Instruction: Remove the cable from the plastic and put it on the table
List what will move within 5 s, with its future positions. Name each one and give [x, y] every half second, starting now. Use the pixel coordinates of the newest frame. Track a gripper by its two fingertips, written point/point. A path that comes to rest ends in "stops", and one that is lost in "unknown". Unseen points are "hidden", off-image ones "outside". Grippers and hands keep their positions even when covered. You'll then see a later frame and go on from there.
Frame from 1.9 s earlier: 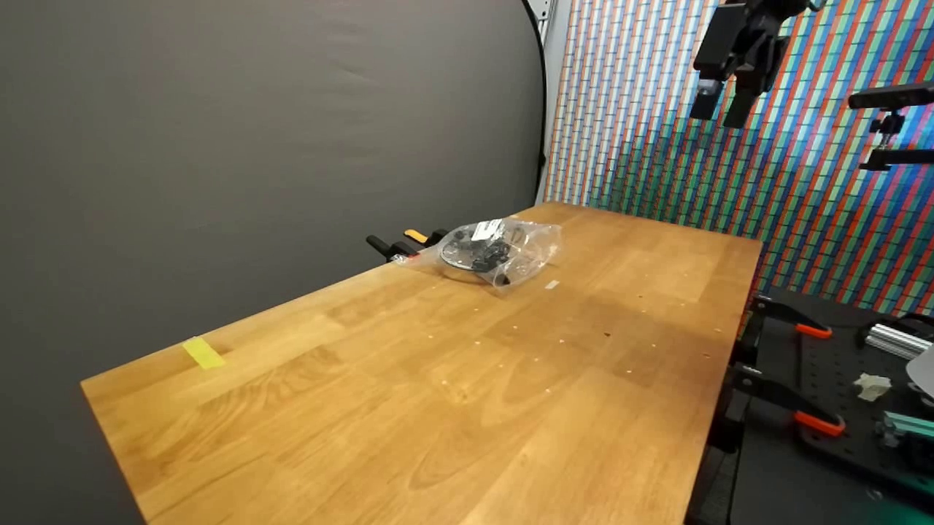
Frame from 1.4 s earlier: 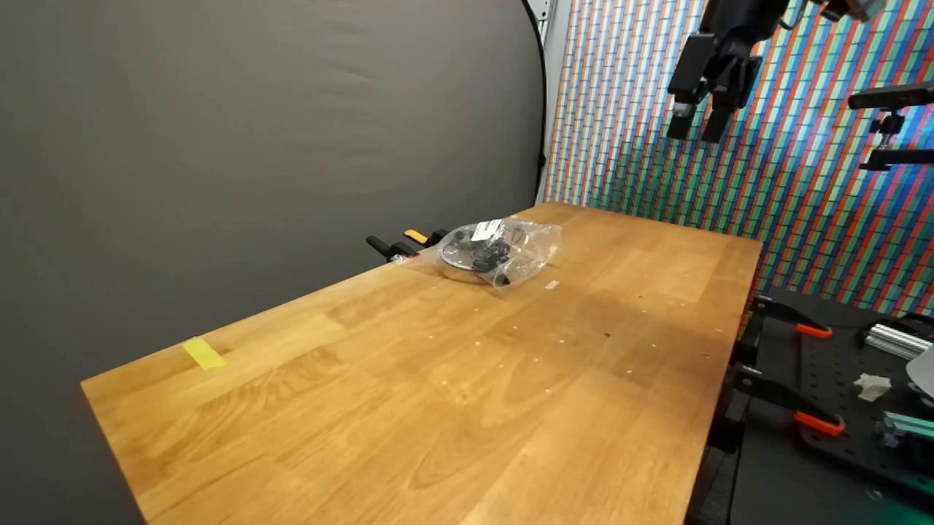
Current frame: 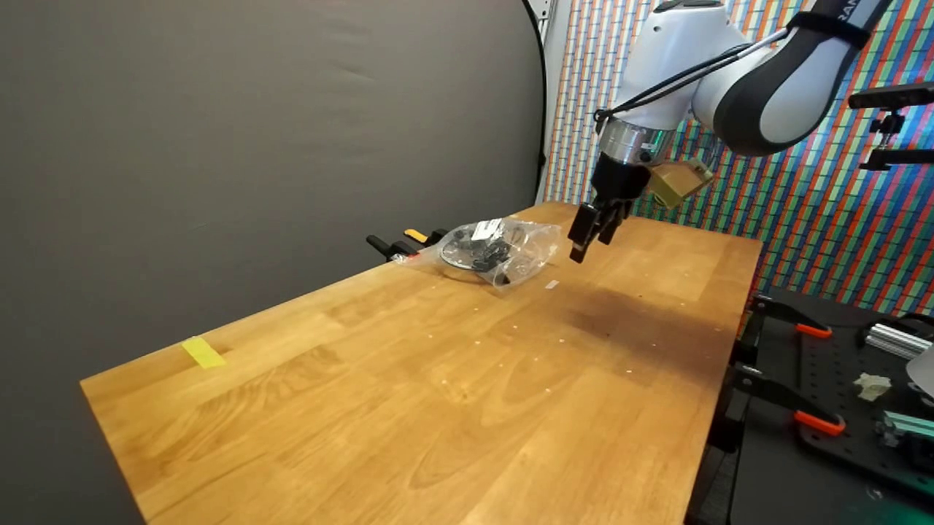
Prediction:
black and grey cable harness: [479, 255] [478, 255] [476, 255] [471, 255] [470, 255] [469, 254] [468, 254] [471, 251] [472, 248] [478, 251] [501, 260]
gripper: [601, 244]/[576, 261] [567, 249]/[538, 258] [536, 253]/[507, 257] [525, 253]/[494, 255] [518, 251]/[487, 251] [515, 248]/[484, 248] [513, 243]/[482, 241] [498, 242]/[485, 241] [495, 240]/[491, 240] [497, 242]/[493, 241] [531, 265]/[527, 265]

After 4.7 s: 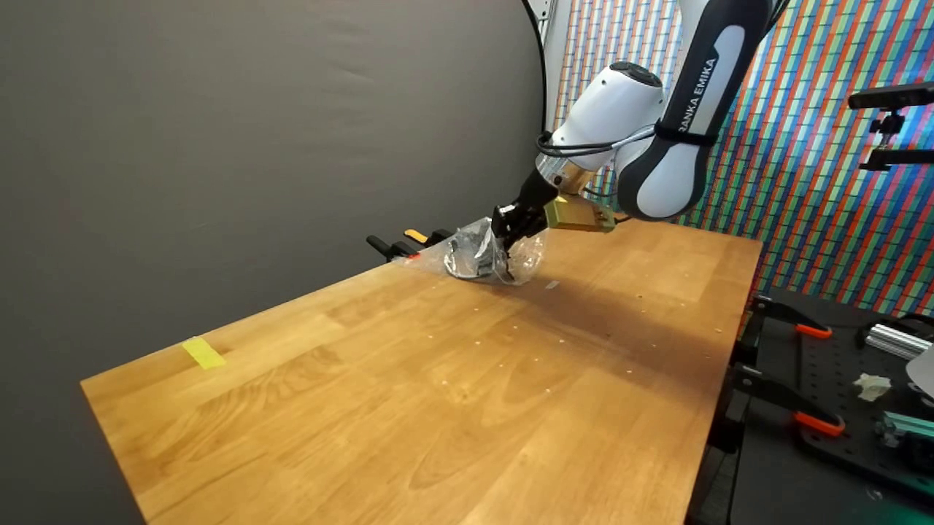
black and grey cable harness: [480, 252] [512, 264] [543, 286] [572, 313] [560, 336] [483, 259] [481, 250] [522, 263] [553, 273] [572, 275] [573, 280]
clear plastic bag: [482, 252] [491, 258] [496, 261] [498, 263] [498, 264] [499, 264] [499, 263] [502, 254] [501, 245] stops
gripper: [502, 249]/[499, 249] [553, 270]/[549, 271] [600, 279]/[596, 281] [617, 283]/[612, 285] [588, 203]/[582, 204] [515, 108]/[510, 109] [502, 100]/[497, 101] [578, 174]/[574, 175] [620, 211]/[616, 213] [652, 223]/[647, 225] [665, 209]/[635, 218]

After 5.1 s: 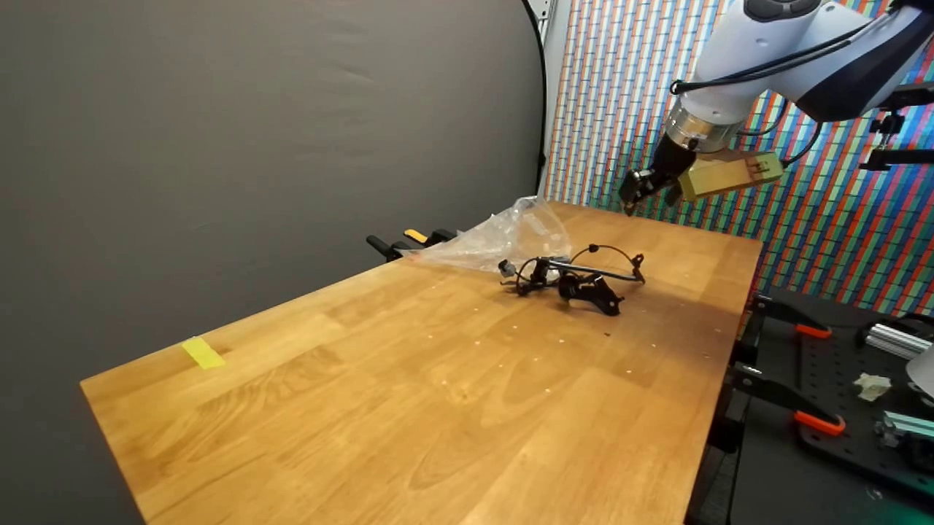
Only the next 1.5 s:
gripper: [663, 204]/[627, 213] [638, 199]/[592, 198] [660, 166]/[606, 167] [731, 91]/[664, 97]

